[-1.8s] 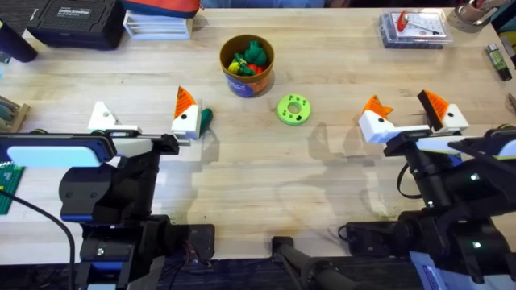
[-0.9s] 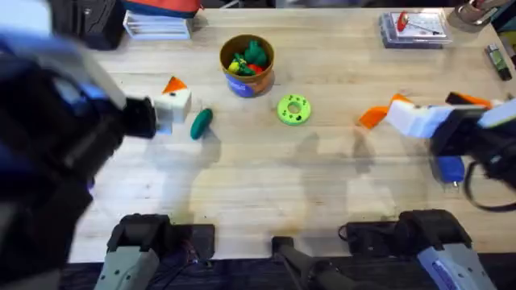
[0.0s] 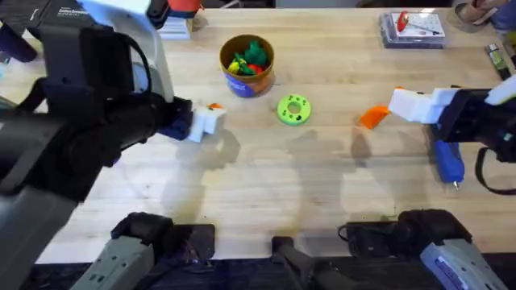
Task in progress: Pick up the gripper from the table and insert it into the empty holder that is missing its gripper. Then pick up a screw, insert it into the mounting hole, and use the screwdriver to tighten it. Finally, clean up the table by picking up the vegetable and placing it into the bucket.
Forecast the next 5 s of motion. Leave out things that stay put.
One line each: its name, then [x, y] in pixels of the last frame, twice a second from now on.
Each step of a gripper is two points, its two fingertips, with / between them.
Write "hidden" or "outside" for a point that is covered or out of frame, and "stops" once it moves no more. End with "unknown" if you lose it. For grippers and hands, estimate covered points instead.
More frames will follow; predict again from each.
left gripper: [133, 98]/[214, 104] [201, 39]/[280, 90] [203, 44]/[282, 96] [209, 78]/[280, 132] [214, 106]/[278, 158] [216, 110]/[277, 160] [217, 112]/[277, 159] [220, 115]/[279, 161] stops
right gripper: [398, 87]/[453, 86] [398, 87]/[453, 86] [398, 87]/[453, 86] [398, 87]/[453, 86] [398, 87]/[453, 86] [398, 87]/[453, 86] [398, 87]/[453, 86] [398, 87]/[453, 86] [392, 95]/[445, 94] [364, 119]/[410, 111] [360, 129]/[393, 108]

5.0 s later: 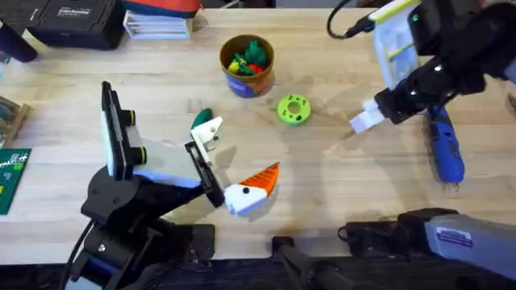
orange gripper finger piece: hidden [374, 116] [359, 106] [335, 102] [276, 120] [240, 132] [236, 133] [230, 131] [223, 128] [219, 125] [218, 123]
left gripper: [222, 118]/[280, 163] [222, 118]/[280, 163] [222, 118]/[280, 163] [222, 118]/[280, 163] [222, 118]/[280, 163] [221, 117]/[279, 162] [220, 117]/[279, 160] [217, 116]/[276, 155] [212, 114]/[272, 149] [208, 112]/[269, 143] [208, 112]/[269, 142]
right gripper: [360, 129]/[393, 108] [368, 122]/[381, 113] [356, 108]/[366, 106] [335, 100]/[343, 104] [279, 117]/[286, 124] [244, 127]/[251, 136] [241, 127]/[247, 137] [235, 125]/[242, 136] [227, 122]/[234, 133] [221, 118]/[229, 128] [221, 116]/[229, 126]

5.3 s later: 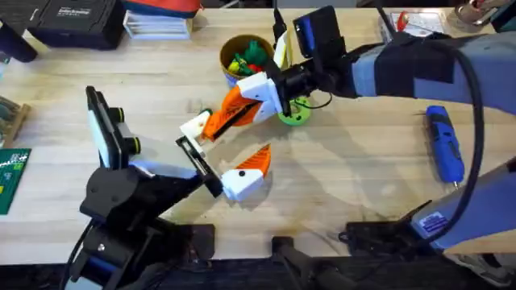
orange gripper finger piece: [218, 123] [223, 119] [214, 121] [208, 122] [206, 121] [207, 120] [218, 126] [229, 132] stops
left gripper: [209, 112]/[270, 143] [211, 113]/[271, 146] [206, 111]/[268, 141] [202, 110]/[265, 136] [211, 109]/[263, 134] [227, 109]/[263, 134] [241, 118]/[272, 150] [252, 125]/[279, 163] stops
right gripper: [221, 115]/[229, 126] [224, 112]/[232, 122] [213, 113]/[222, 123] [204, 113]/[214, 126] [200, 110]/[216, 129] [199, 108]/[224, 136] [209, 113]/[238, 137] [235, 113]/[265, 126] [275, 110]/[303, 109] [287, 116]/[309, 104] [289, 114]/[303, 103]

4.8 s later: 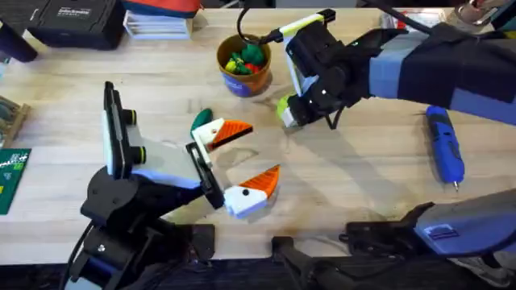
left gripper: [253, 126]/[280, 164] [253, 126]/[280, 164] [253, 126]/[280, 164] [253, 126]/[280, 164] [253, 126]/[280, 164] [253, 126]/[280, 164] [253, 126]/[280, 164] [253, 126]/[280, 164] [256, 130]/[282, 171] [257, 132]/[283, 175] [258, 134]/[283, 177]
right gripper: [289, 115]/[305, 103] [289, 113]/[302, 102] [286, 110]/[299, 100] [285, 107]/[296, 99] [287, 104]/[293, 98] [288, 101]/[292, 98] [289, 101]/[292, 98] [290, 90]/[293, 88] [238, 121]/[241, 119] [220, 132]/[224, 130] [217, 134]/[220, 132]

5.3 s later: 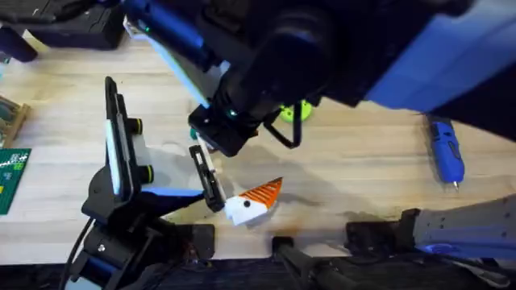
orange gripper finger piece: [233, 137] [233, 137] [233, 137] [234, 137] [237, 142] [245, 153] stops
small black screw: hidden hidden hidden hidden [222, 141] [227, 154] stops
blue electric screwdriver: [445, 145] [445, 145] [445, 145] [445, 145] [445, 145] [445, 145] [445, 145] [445, 145] [444, 144] [444, 141] [452, 124]
left gripper: [258, 134]/[283, 177] [258, 133]/[282, 176] [259, 134]/[283, 177] [259, 134]/[282, 176] [262, 139]/[279, 170] [269, 151]/[272, 157] stops
right gripper: [216, 135]/[220, 132] [205, 143]/[233, 126] [224, 133]/[270, 109] [288, 168]/[320, 132] [329, 181]/[355, 141] [334, 160]/[368, 130] [391, 94]/[436, 88] [422, 114]/[469, 117] [426, 125]/[466, 130] [427, 126]/[459, 132] [440, 105]/[469, 111]

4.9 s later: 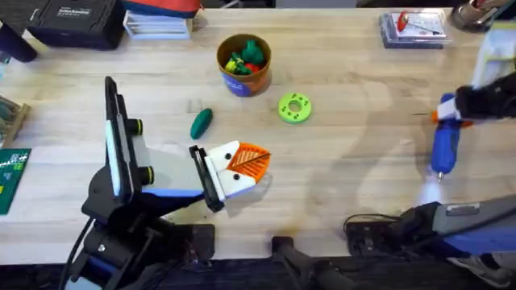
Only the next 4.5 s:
blue electric screwdriver: [446, 135] [476, 81] [420, 55] [329, 46] [262, 61] [247, 69] [241, 74] [235, 79] [238, 76] [240, 79]
right gripper: [432, 118]/[462, 124] [470, 52]/[497, 56] [424, 22]/[460, 16] [330, 12]/[367, 3] [246, 42]/[286, 19] [226, 58]/[264, 32] [221, 64]/[257, 38] [215, 70]/[250, 43] [218, 68]/[253, 41] [219, 71]/[254, 43]

